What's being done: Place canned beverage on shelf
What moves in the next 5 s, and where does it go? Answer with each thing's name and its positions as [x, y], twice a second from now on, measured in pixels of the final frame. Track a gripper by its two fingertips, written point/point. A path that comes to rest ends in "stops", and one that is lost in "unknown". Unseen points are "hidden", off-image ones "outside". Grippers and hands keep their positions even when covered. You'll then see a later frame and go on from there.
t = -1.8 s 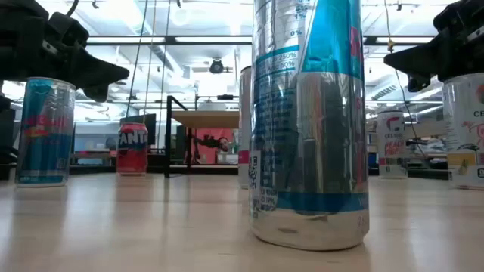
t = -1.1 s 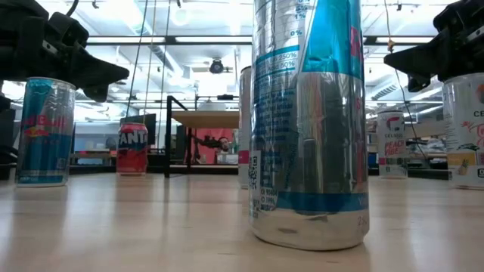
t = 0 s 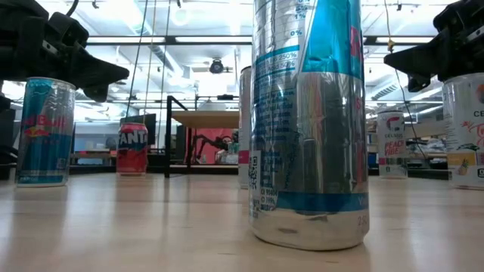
robot's left gripper: [127, 73]/[126, 73] [128, 65]/[127, 64] [128, 59]/[128, 58] [134, 72]/[134, 72] [134, 75]/[134, 74] [133, 69]/[133, 69] [133, 67]/[133, 67] [133, 65]/[133, 65] [133, 69]/[133, 68] stops
robot's right gripper: [384, 61]/[383, 62] [384, 61]/[383, 62] [384, 60]/[383, 61] [384, 60]/[383, 61] [384, 60]/[383, 61] [384, 60]/[383, 61] [384, 60]/[383, 61] [384, 60]/[383, 61] [383, 46]/[382, 47] [383, 44]/[382, 45] [381, 43]/[379, 46]

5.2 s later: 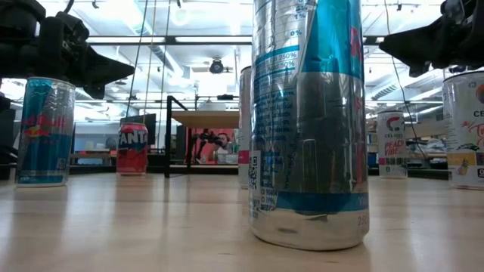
robot's right gripper: [382, 42]/[378, 48] [383, 42]/[377, 51] [385, 26]/[379, 37] [385, 19]/[380, 31] [383, 23]/[379, 34] [389, 12]/[380, 29] [392, 9]/[376, 39] outside/[377, 34] outside/[378, 35] outside/[380, 29] outside/[381, 15]

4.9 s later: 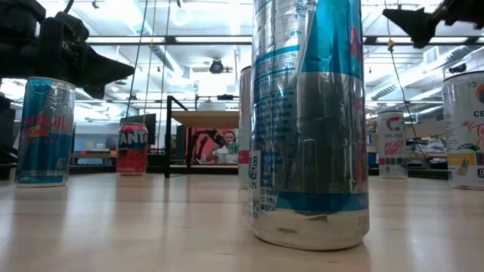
white Celsius tropical can: [470, 131] [470, 131] [470, 131] [470, 131] [470, 131] [470, 131] [471, 131] [472, 131] [472, 131] [441, 109] [402, 82]
robot's right gripper: outside/[382, 12] outside/[379, 20] outside/[380, 15] outside/[411, 36] [436, 14]/[410, 48] [453, 50]/[438, 73] [480, 71]/[459, 92] [478, 86]/[458, 100] outside/[464, 109] [482, 105]/[466, 109] [434, 83]/[428, 95]

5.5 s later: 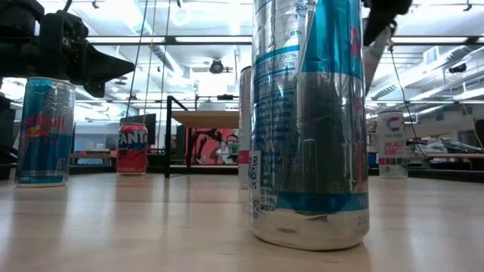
robot's right gripper: [363, 46]/[361, 59] [332, 48]/[333, 54] [318, 66]/[319, 67] [315, 70]/[317, 70] [316, 70]/[317, 72] [316, 72]/[318, 75] [317, 73]/[320, 77] [317, 74]/[321, 78] [318, 74]/[320, 77] [312, 73]/[315, 76] [310, 72]/[313, 76]

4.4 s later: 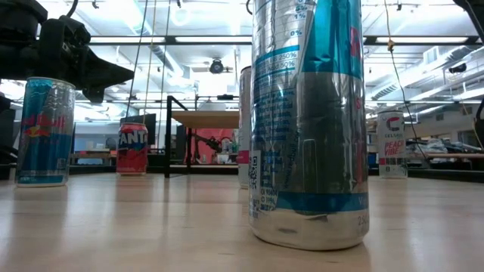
robot's right gripper: [314, 74]/[317, 77] [310, 72]/[313, 76] [310, 72]/[313, 76] [309, 71]/[312, 76] [307, 73]/[310, 75] [301, 71]/[305, 73] [296, 59]/[301, 61] [319, 32]/[324, 37] [323, 46]/[327, 49] [322, 63]/[323, 63] [322, 69]/[322, 69]

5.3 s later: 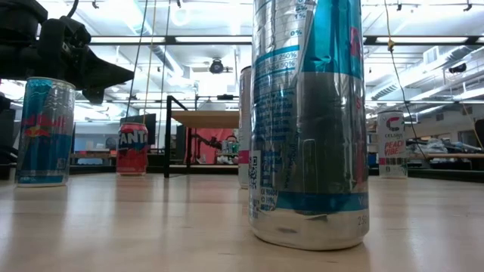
robot's left gripper: [133, 75]/[133, 75] [133, 75]/[133, 75] [133, 70]/[133, 70] [134, 62]/[133, 61] [134, 62]/[134, 61] [134, 61]/[134, 60] [136, 66]/[132, 58] [138, 73]/[128, 54] [138, 78]/[127, 57] stops
robot's right gripper: [320, 69]/[321, 69] [331, 64]/[331, 64] [329, 33]/[329, 33] [326, 24]/[327, 25] [326, 25]/[326, 25] [326, 25]/[326, 25] [324, 24]/[325, 25] [323, 24]/[324, 24] [322, 23]/[323, 24] [319, 21]/[319, 22] [318, 21]/[319, 22]

